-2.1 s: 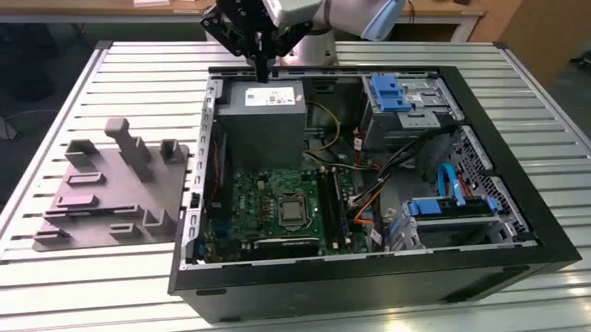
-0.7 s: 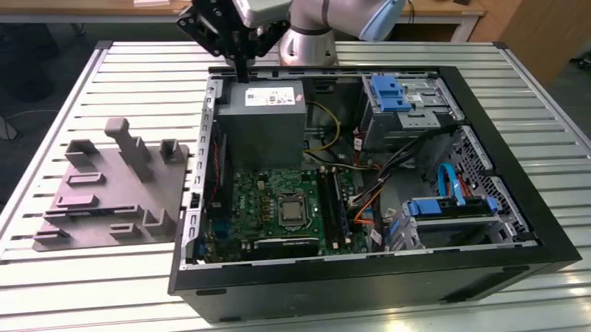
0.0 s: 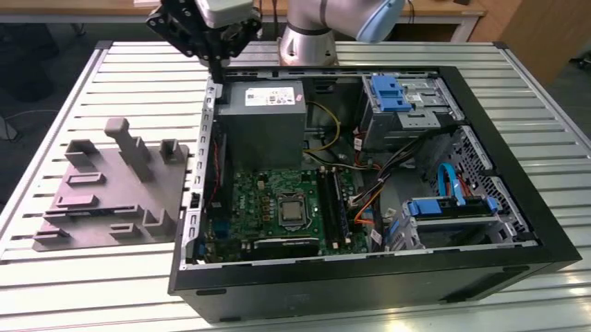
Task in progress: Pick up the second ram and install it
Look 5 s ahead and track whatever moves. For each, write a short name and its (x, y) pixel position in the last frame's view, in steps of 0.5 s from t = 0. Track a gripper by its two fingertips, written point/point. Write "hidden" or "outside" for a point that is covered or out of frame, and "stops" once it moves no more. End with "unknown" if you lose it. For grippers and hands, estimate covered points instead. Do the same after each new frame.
gripper: (221, 85)/(220, 85) (205, 86)/(205, 86) (193, 87)/(192, 87) (185, 87)/(184, 87) (177, 87)/(176, 87) (169, 88)/(168, 88) (160, 88)/(159, 88) (150, 89)/(150, 89) (141, 89)/(141, 89) (134, 90)/(134, 90) (127, 91)/(127, 91)

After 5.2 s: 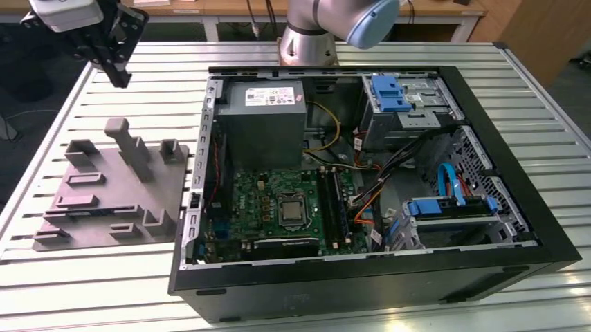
gripper: (124, 92)/(124, 92) (117, 93)/(117, 93) (110, 95)/(109, 95) (102, 97)/(102, 97) (94, 100)/(94, 100) (86, 103)/(85, 103) (74, 109)/(73, 109) (65, 113)/(64, 113) (59, 119)/(59, 119) (58, 126)/(57, 126) (57, 131)/(56, 131)

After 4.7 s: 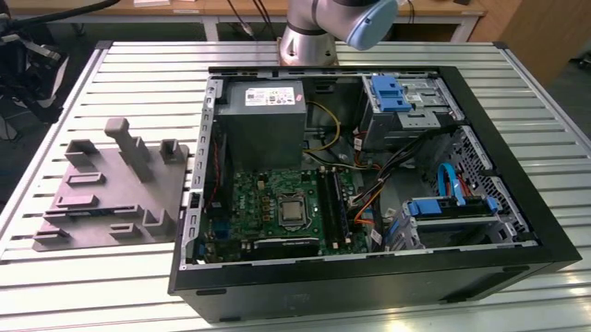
gripper: (58, 128)/(57, 128) (56, 133)/(56, 133) (55, 137)/(55, 137) (53, 141)/(53, 141) (51, 144)/(51, 144) (50, 147)/(50, 147) (48, 151)/(48, 151) (46, 154)/(46, 154) (45, 159)/(44, 159) (43, 163)/(43, 163) (42, 166)/(42, 166)

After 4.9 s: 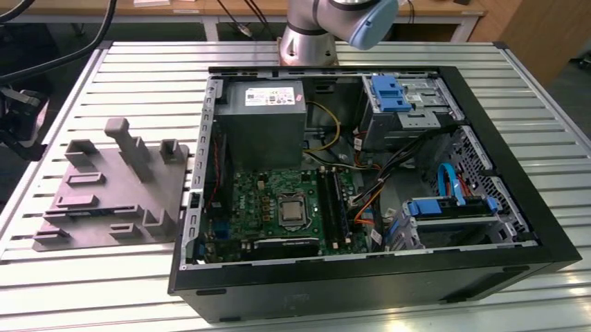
gripper: (43, 166)/(42, 166) (41, 169)/(41, 169) (40, 173)/(40, 173) (40, 177)/(40, 177) (42, 181)/(41, 181) (44, 184)/(43, 184) (46, 188)/(46, 188) (48, 191)/(48, 191) (51, 195)/(50, 195) (53, 199)/(53, 199) (57, 202)/(57, 202)

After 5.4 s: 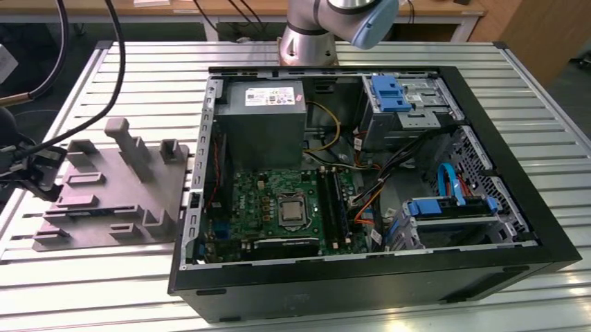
gripper: (61, 205)/(60, 205) (61, 205)/(61, 205) (62, 205)/(61, 205) (64, 207)/(63, 207) (68, 211)/(67, 211) (71, 214)/(71, 214) (74, 217)/(74, 217) (78, 219)/(78, 219) (83, 221)/(82, 221) (88, 218)/(87, 218) (91, 214)/(90, 214)

